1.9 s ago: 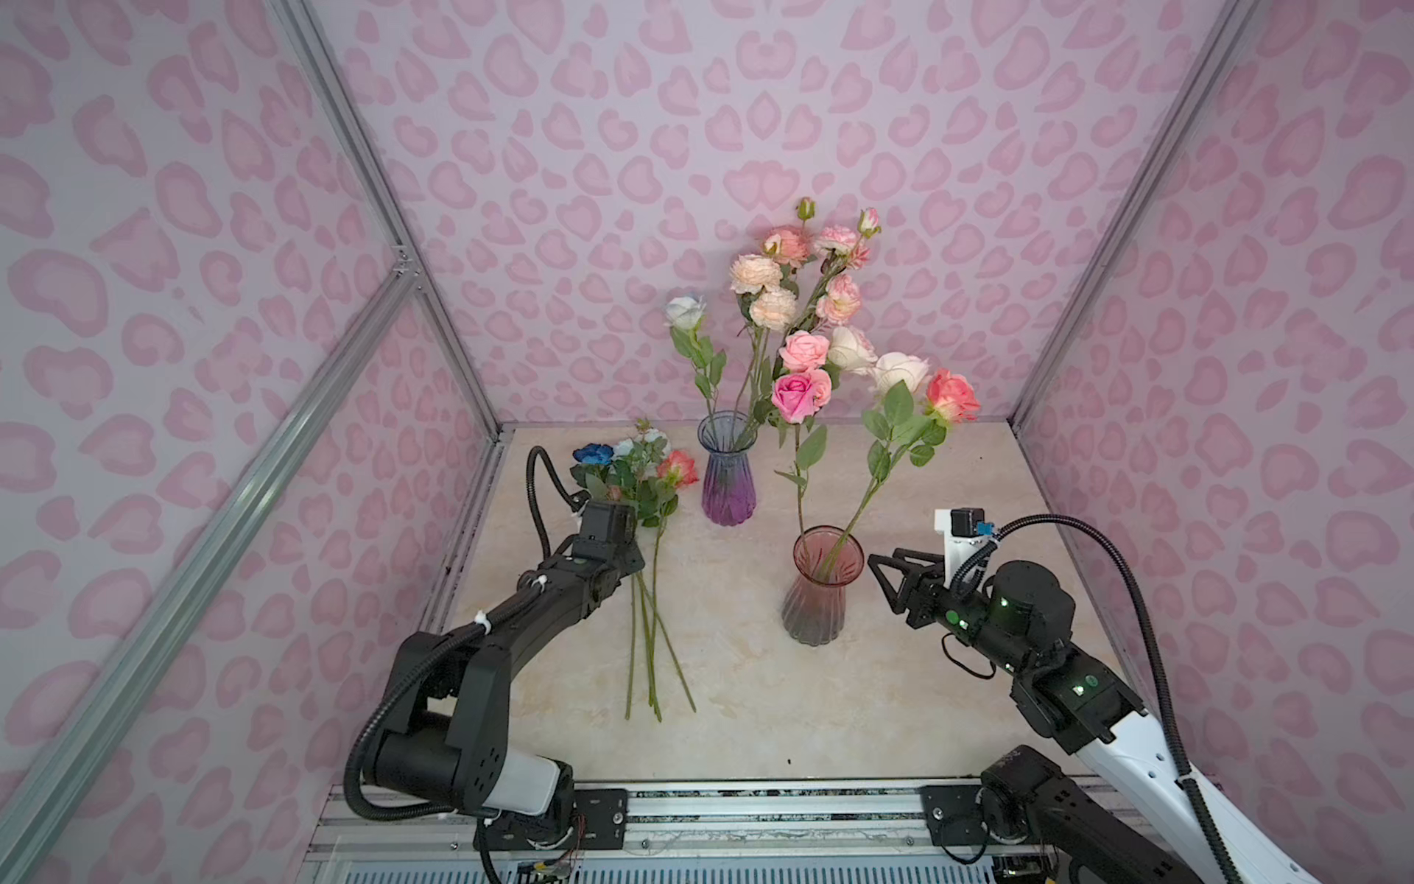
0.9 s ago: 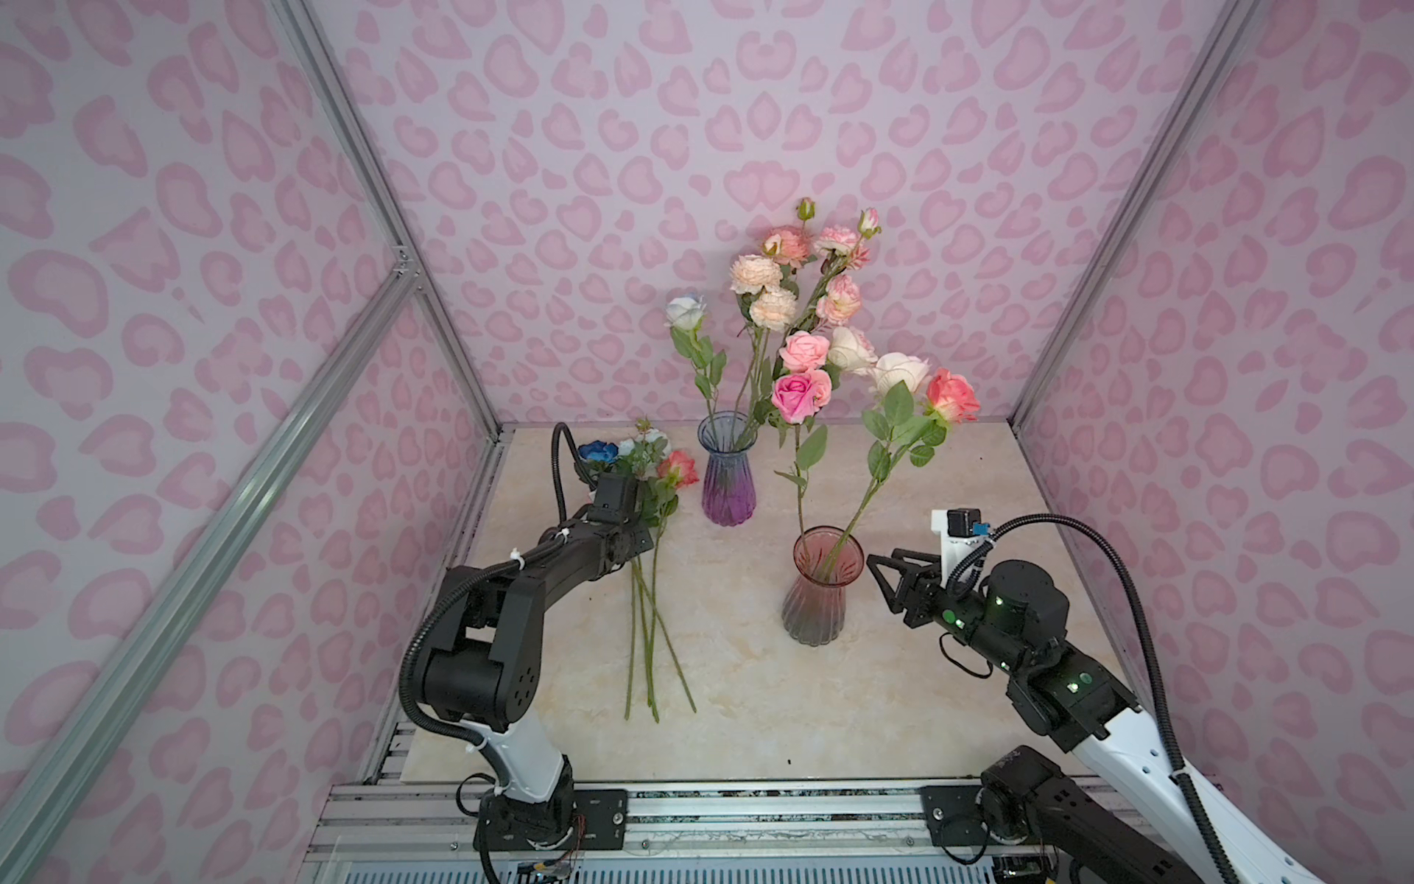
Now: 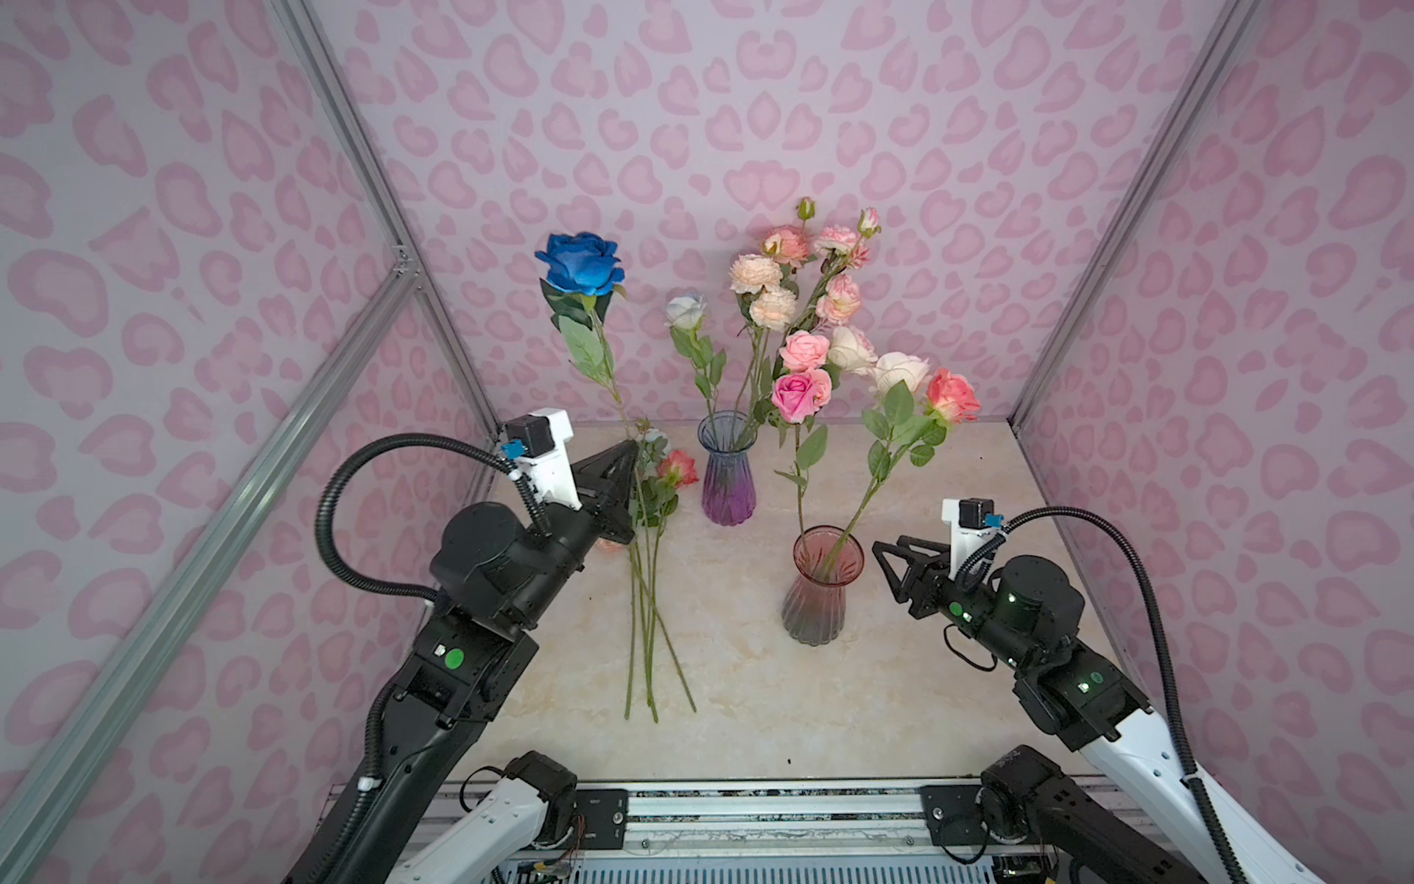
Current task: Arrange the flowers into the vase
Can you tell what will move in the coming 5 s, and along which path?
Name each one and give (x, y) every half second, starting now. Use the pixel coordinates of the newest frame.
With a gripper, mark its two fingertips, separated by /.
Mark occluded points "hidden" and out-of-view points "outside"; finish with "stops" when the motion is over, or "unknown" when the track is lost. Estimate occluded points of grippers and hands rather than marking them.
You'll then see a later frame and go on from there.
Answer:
dark blue rose: (612, 393) (729, 344) (834, 324) (877, 416) (866, 476) (912, 492) (933, 493) stops
light blue flower spray: (634, 544) (634, 544) (634, 544) (634, 544) (634, 544) (634, 544) (634, 544) (634, 544) (634, 542) (633, 537) (630, 510)
robot's left gripper: (634, 444)/(636, 444) (750, 382)/(752, 385) (859, 398)/(861, 400) (878, 454)/(880, 456) (863, 475)/(872, 480) (838, 500)/(866, 520) (663, 526)/(715, 533) (605, 560)/(638, 548) (627, 555)/(646, 551) (635, 549)/(637, 548) (638, 523)/(641, 523)
robot's right gripper: (875, 545)/(898, 540) (890, 539)/(914, 534) (880, 578)/(901, 567) (883, 583)/(906, 573) (880, 580)/(904, 571) (878, 575)/(901, 566) (866, 588)/(890, 576) (862, 601)/(883, 590) (854, 596)/(875, 586) stops

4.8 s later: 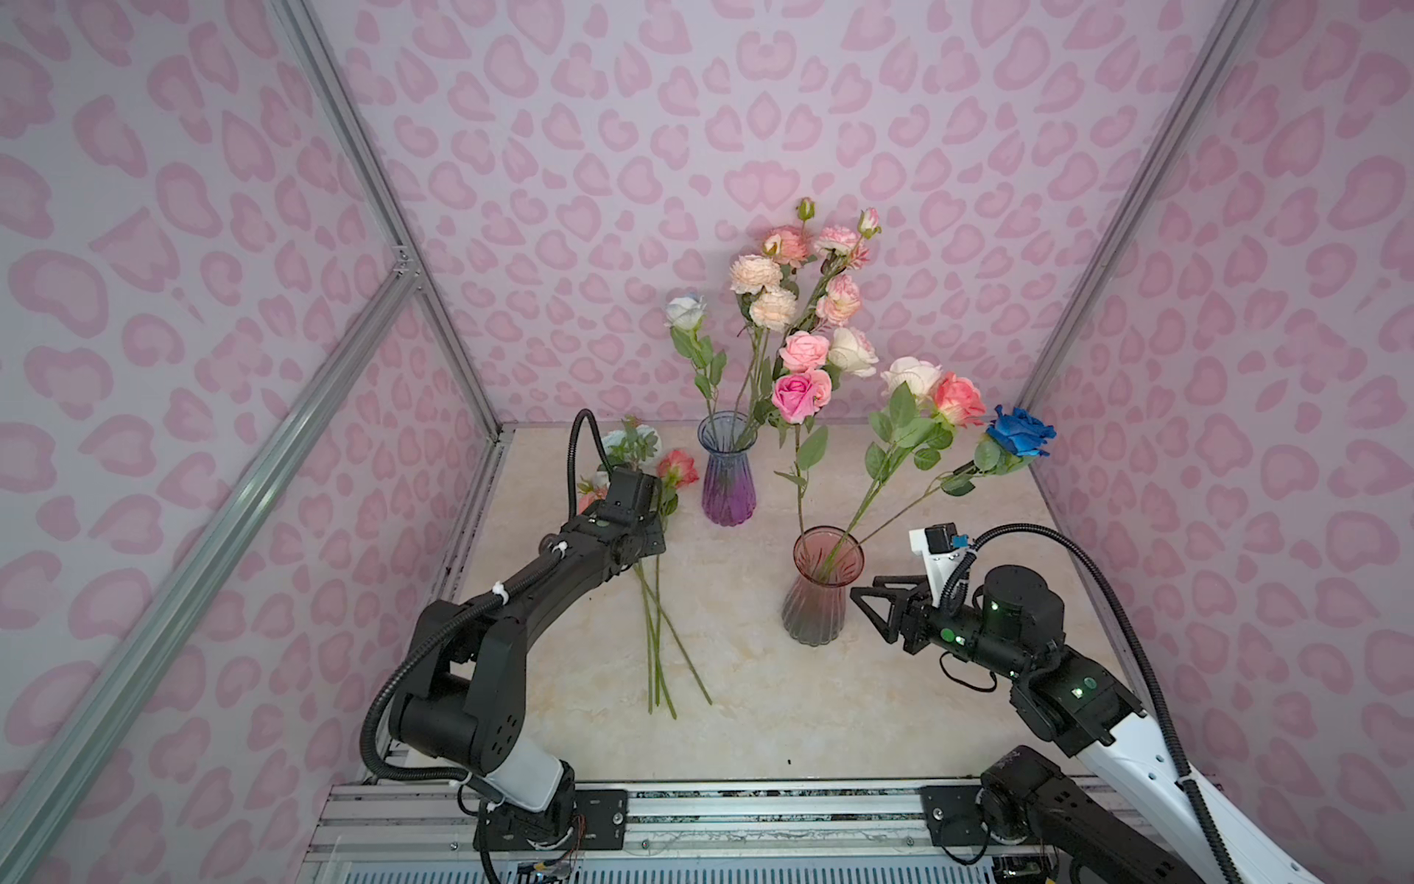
light blue flower spray: (632, 535) (627, 473) (622, 410) (632, 261) (853, 239) (890, 285) (881, 349) (878, 393) (876, 424) stops
robot's left gripper: (637, 534)/(640, 533) (633, 509)/(636, 509) (621, 499)/(624, 499) (645, 430)/(649, 431) (799, 413)/(802, 416) (872, 420)/(875, 423) (849, 459)/(852, 461) (851, 493)/(854, 495) (847, 512)/(860, 520) (831, 522)/(845, 530) (798, 533)/(812, 541)
robot's right gripper: (852, 592)/(873, 582) (851, 588)/(872, 577) (849, 598)/(868, 583) (848, 594)/(867, 576) (868, 582)/(892, 567) stops

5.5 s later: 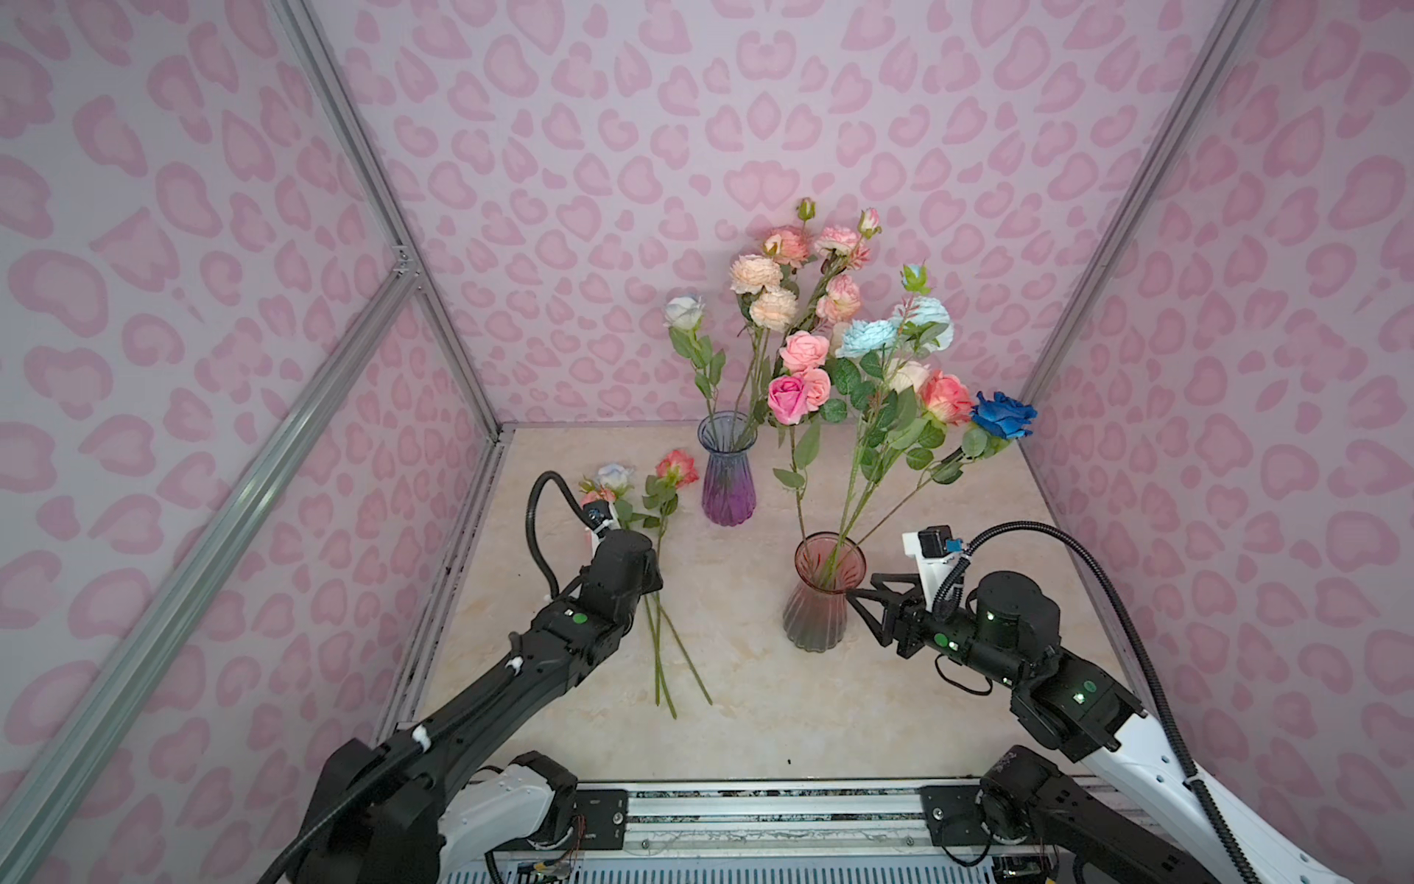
peach peony spray: (639, 577) (639, 577) (640, 576) (644, 571) (647, 568) (645, 570) (644, 572) (642, 572) (633, 564) (619, 514) (691, 446)
robot's left gripper: (624, 552)/(641, 546) (641, 573)/(652, 568) (629, 568)/(642, 562) (633, 562)/(638, 560) (631, 556)/(643, 551) (637, 557)/(638, 556) (626, 549)/(643, 542) (634, 563)/(642, 560) (633, 559)/(635, 558) (621, 522)/(623, 521) (666, 459)/(669, 460)

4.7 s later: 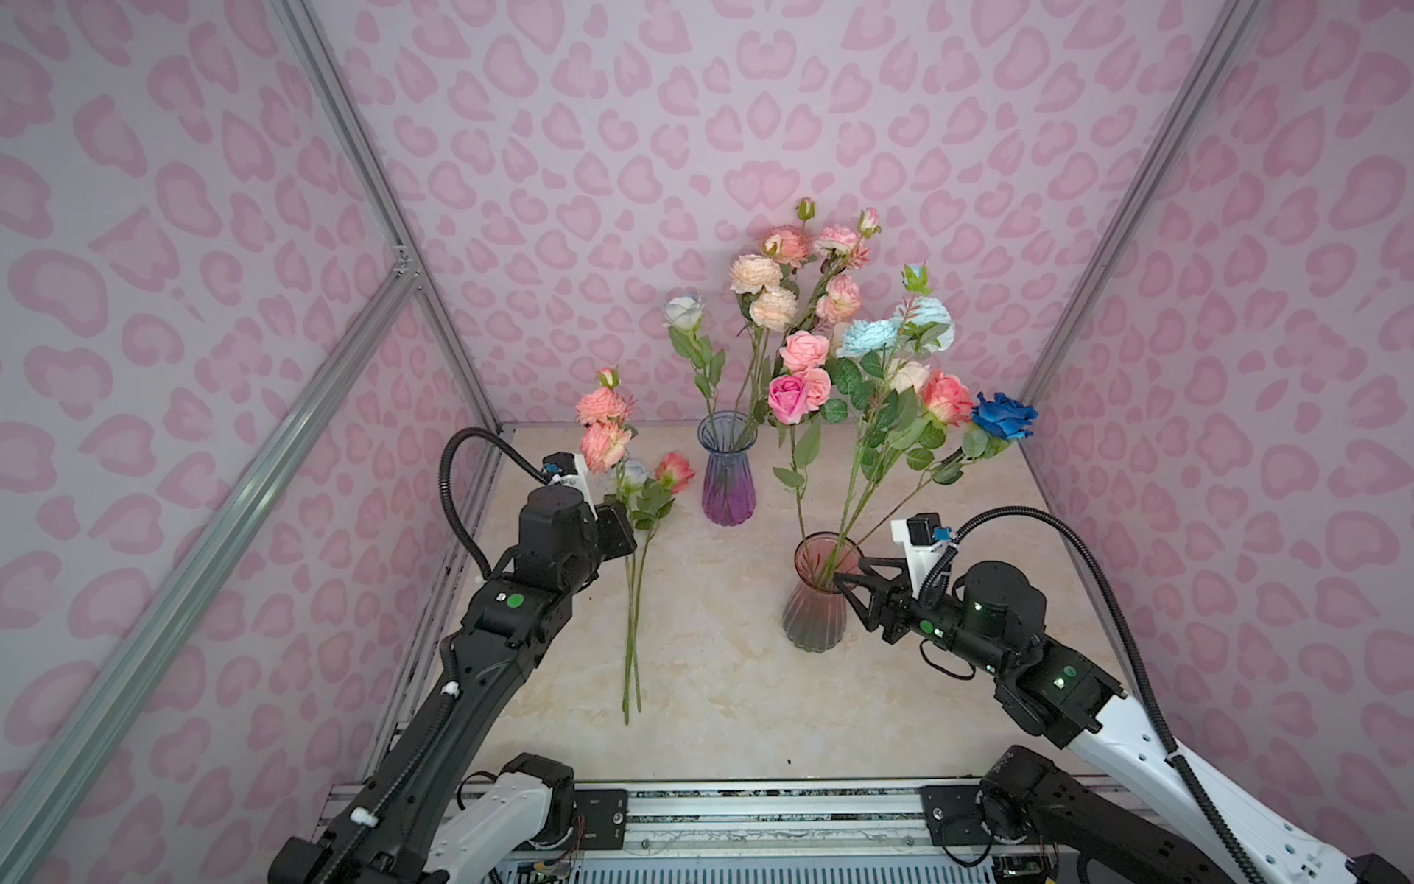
peach peony spray: (612, 491) (730, 424) (848, 358) (834, 403) (851, 469) (861, 502) (866, 511) (897, 513) stops
pale blue-white rose: (632, 570) (632, 570) (632, 570) (632, 570) (632, 570) (632, 570) (632, 570) (632, 570) (632, 570) (632, 570) (624, 523)
robot's left gripper: (622, 506)/(625, 506) (691, 445)/(693, 447) (840, 421)/(843, 424) (851, 445)/(854, 446) (847, 472)/(850, 473) (825, 503)/(854, 513) (671, 521)/(721, 522) (607, 564)/(633, 553) (625, 537)/(642, 530) (630, 545)/(633, 544) (605, 508)/(608, 507)
robot's right gripper: (835, 577)/(859, 563) (862, 566)/(890, 553) (892, 561)/(923, 556) (888, 570)/(917, 566) (887, 568)/(916, 566) (883, 563)/(912, 561) (880, 557)/(910, 554) (887, 555)/(917, 552) (885, 569)/(913, 566) (885, 565)/(913, 562) (888, 555)/(915, 551)

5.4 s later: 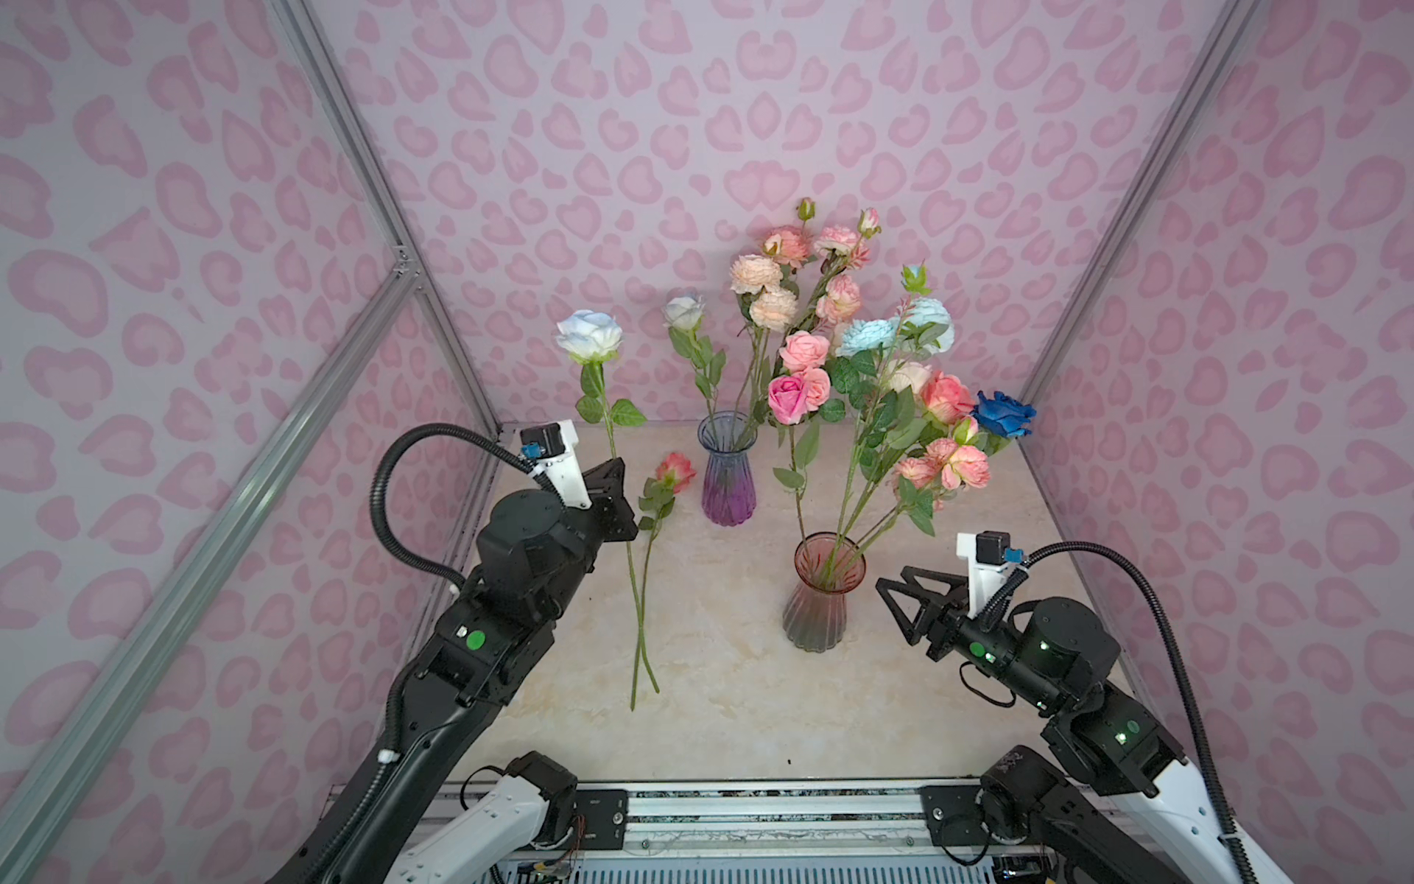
pale blue-white rose: (616, 475) (719, 432) (823, 389) (859, 414) (852, 481) (866, 477) stops
coral pink rose: (650, 561) (650, 561) (650, 561) (650, 561) (650, 561) (650, 561) (650, 561) (650, 561) (650, 561) (648, 555) (638, 518)
robot's left gripper: (619, 462)/(622, 461) (762, 428)/(764, 430) (846, 394)/(849, 396) (870, 414)/(873, 417) (849, 462)/(867, 473) (754, 482)/(789, 498) (606, 564)/(640, 555) (635, 530)/(659, 526) (645, 539)/(657, 537) (652, 545)/(654, 545) (635, 495)/(638, 494)
robot's right gripper: (877, 582)/(901, 572) (881, 598)/(907, 591) (888, 585)/(916, 579) (890, 585)/(919, 579) (887, 587)/(916, 582) (888, 585)/(916, 579) (855, 624)/(877, 610) (852, 613)/(877, 600) (847, 607)/(873, 594) (848, 603)/(874, 591) (858, 598)/(886, 585)

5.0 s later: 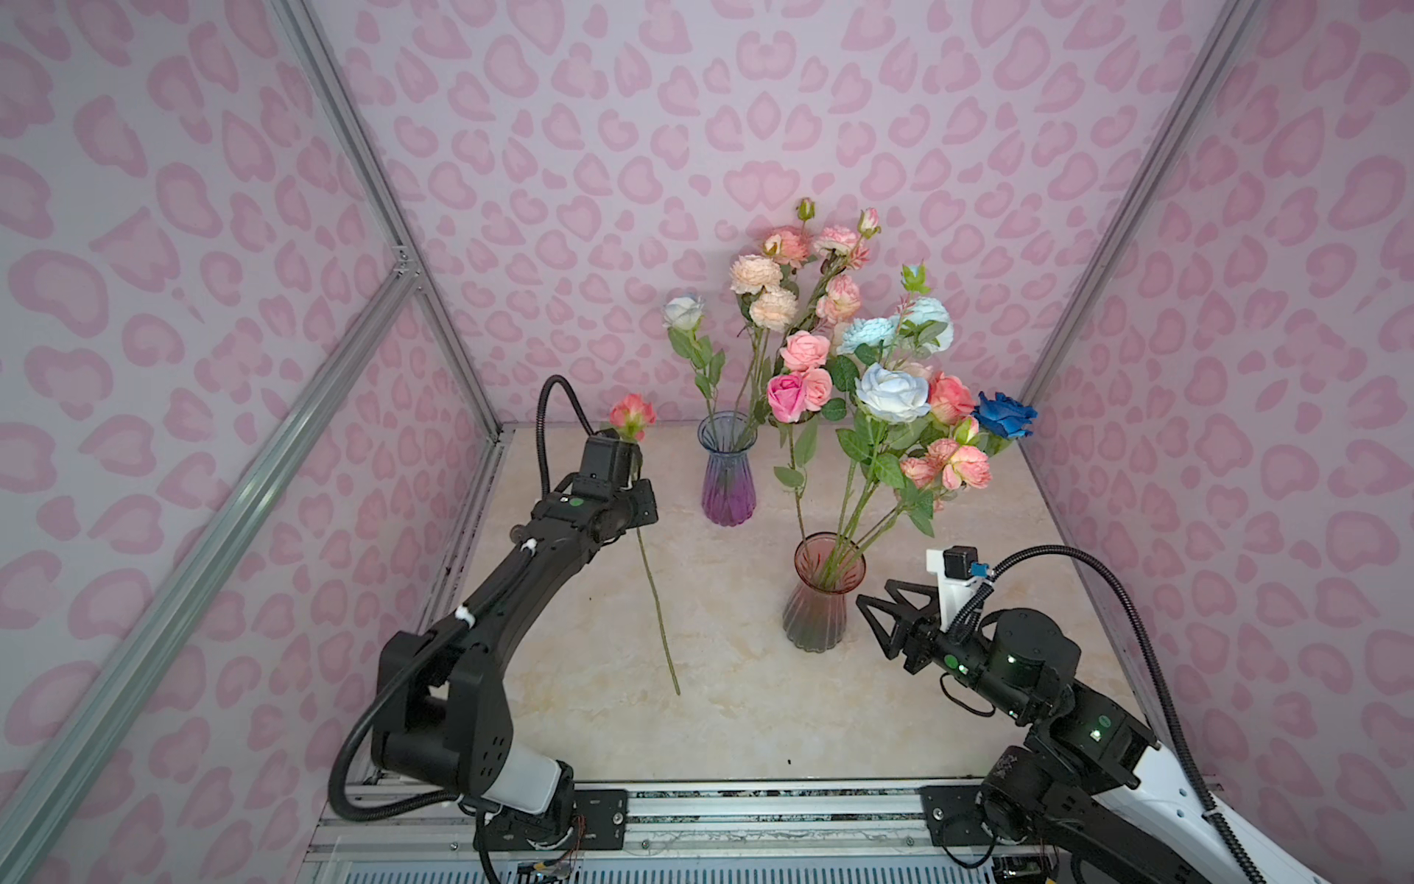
coral pink rose: (641, 524) (608, 430) (691, 391) (806, 391) (830, 435) (835, 481) stops
robot's left gripper: (637, 501)/(640, 500) (621, 442)/(625, 442) (699, 367)/(703, 368) (809, 421)/(813, 423) (824, 463)/(828, 465) (817, 478)/(853, 497) (773, 476)/(842, 518) (705, 511)/(766, 548) (704, 602)/(706, 603) (727, 619)/(729, 619) (712, 606)/(714, 606)
robot's right gripper: (858, 599)/(884, 585) (845, 606)/(869, 592) (867, 598)/(894, 586) (885, 592)/(914, 583) (879, 594)/(908, 586) (877, 595)/(906, 587) (878, 591)/(912, 584) (885, 601)/(918, 600) (862, 648)/(881, 652) (840, 659)/(859, 666) (817, 645)/(837, 652)

